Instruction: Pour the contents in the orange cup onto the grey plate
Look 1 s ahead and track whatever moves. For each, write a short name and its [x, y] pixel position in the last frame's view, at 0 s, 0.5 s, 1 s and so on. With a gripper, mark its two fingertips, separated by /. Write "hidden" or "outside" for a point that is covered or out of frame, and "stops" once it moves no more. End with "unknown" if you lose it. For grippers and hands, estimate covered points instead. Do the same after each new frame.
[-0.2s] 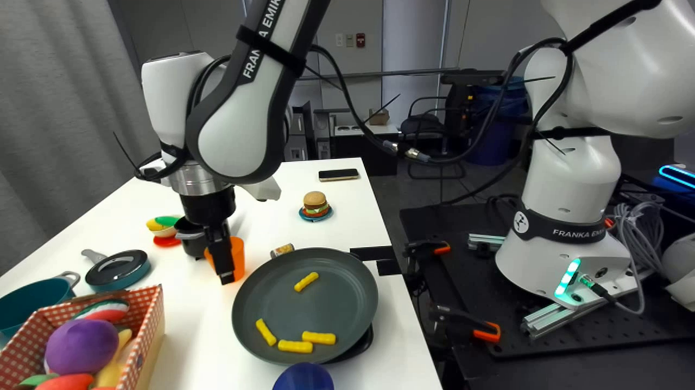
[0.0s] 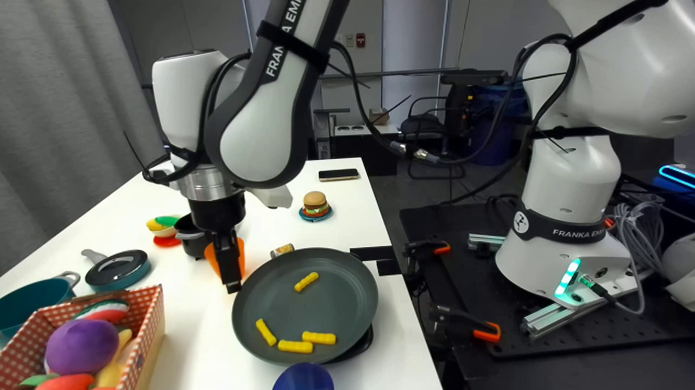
gripper: [230, 256]/[235, 289] [250, 273]/[253, 315] [255, 268]/[256, 316]

